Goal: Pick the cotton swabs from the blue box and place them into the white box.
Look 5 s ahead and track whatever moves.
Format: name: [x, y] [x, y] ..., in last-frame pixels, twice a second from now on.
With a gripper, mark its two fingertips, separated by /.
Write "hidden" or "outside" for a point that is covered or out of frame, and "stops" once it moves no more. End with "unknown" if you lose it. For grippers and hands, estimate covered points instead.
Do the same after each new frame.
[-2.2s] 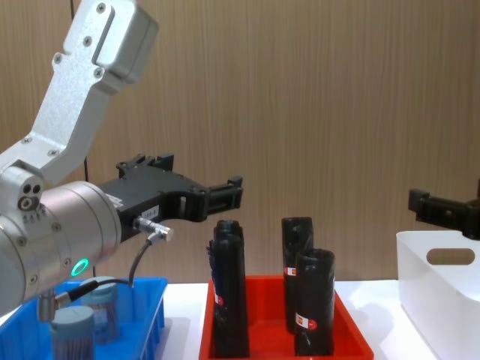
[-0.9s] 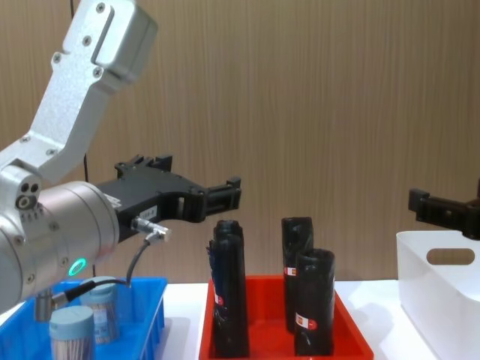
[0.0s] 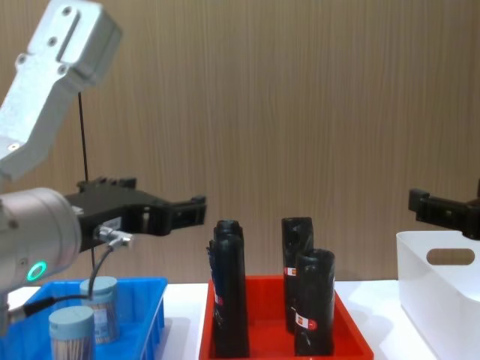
cotton swab jar with blue lid: [73, 344] [73, 344] [73, 344] [73, 344] [73, 344] [76, 343] [78, 343] [76, 329] [94, 280] [133, 238] [181, 220]
left gripper: [131, 185]/[200, 205] [71, 221]/[143, 232] [38, 259]/[107, 263] [47, 287]/[98, 288] [71, 297]/[101, 301] [79, 302]/[103, 308] [86, 308]/[106, 315] [84, 295]/[103, 301] [97, 253]/[120, 258] [132, 211]/[159, 218] [175, 190]/[205, 199]

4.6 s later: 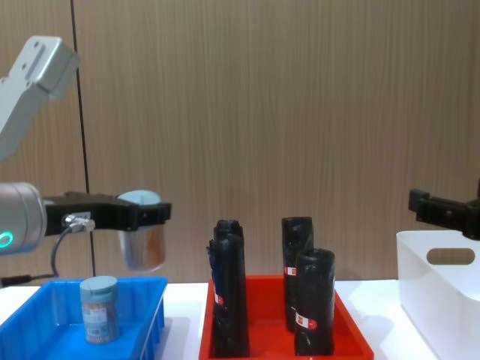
cotton swab jar with blue lid: [141, 230] [191, 217] [236, 213] [269, 211] [281, 207] [282, 205] [282, 204] [282, 204] [282, 204] [282, 204] [275, 202]
left gripper: [139, 202]/[167, 211] [183, 186]/[215, 196] [225, 178]/[259, 192] [256, 172]/[290, 187] [265, 166]/[298, 178] [265, 164]/[296, 175] [265, 164]/[296, 174] [265, 164]/[296, 174] stops
right gripper: [414, 200]/[478, 188] [414, 200]/[478, 188] [414, 200]/[478, 188] [414, 200]/[478, 188] [414, 200]/[478, 188] [403, 198]/[469, 182] [383, 197]/[439, 176] [363, 212]/[404, 185] [336, 233]/[367, 200] [303, 251]/[331, 212] [286, 239]/[319, 202]

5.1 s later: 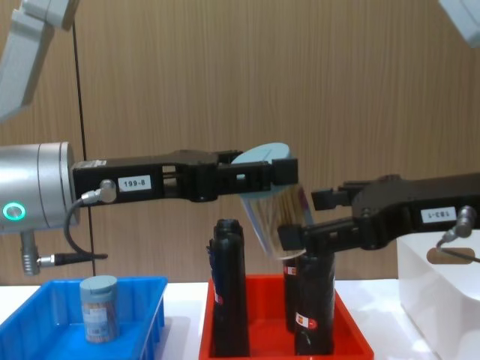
cotton swab jar with blue lid: [273, 201] [274, 206] [275, 208] [274, 208] [273, 208] [271, 209] [271, 205] [278, 199] [313, 189] [376, 182] [440, 190]
right gripper: [283, 237]/[317, 200] [275, 242]/[310, 202] [269, 246]/[304, 203] [265, 247]/[299, 204] [258, 249]/[291, 206] [250, 250]/[283, 208] [250, 243]/[276, 208] [257, 234]/[279, 205] [292, 222]/[316, 196] [356, 211]/[382, 189] [420, 215]/[447, 196]

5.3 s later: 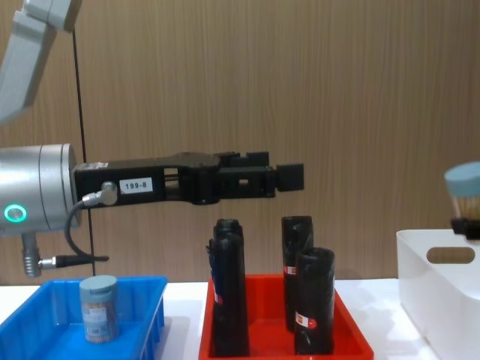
left gripper: [264, 161]/[299, 177] [264, 161]/[299, 177] [264, 161]/[299, 177] [260, 170]/[301, 188] [248, 178]/[296, 198] [233, 182]/[288, 204] [214, 179]/[274, 202] [192, 170]/[256, 195] [169, 161]/[239, 186] stops
right gripper: [455, 226]/[478, 210] [470, 251]/[478, 236] [475, 256]/[478, 237] [458, 256]/[478, 236] [436, 246]/[478, 226] [418, 234]/[476, 214] [414, 210]/[478, 196] [414, 203]/[478, 191] [414, 200]/[478, 188] [413, 201]/[478, 189] [399, 212]/[464, 201]

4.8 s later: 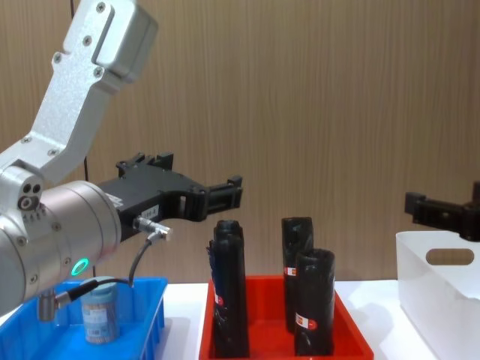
black garbage bag roll: [314, 313] [314, 313] [314, 313] [314, 313] [314, 314] [310, 314] [307, 299] [339, 250] [393, 186] [447, 154] [478, 176]
right gripper: [410, 202]/[478, 191] [382, 227]/[443, 215] [350, 244]/[400, 231] [318, 261]/[358, 247] [291, 274]/[322, 260] [286, 271]/[307, 259] [286, 251]/[302, 240] [320, 200]/[337, 190] [377, 135]/[394, 127] [432, 104]/[450, 96] [468, 131]/[478, 124]

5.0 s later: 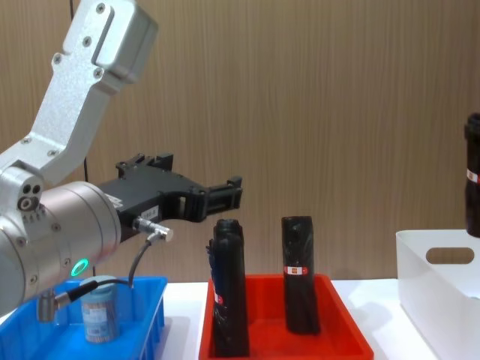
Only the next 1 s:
right gripper: [468, 131]/[478, 124] [465, 157]/[478, 149] [463, 162]/[478, 154]

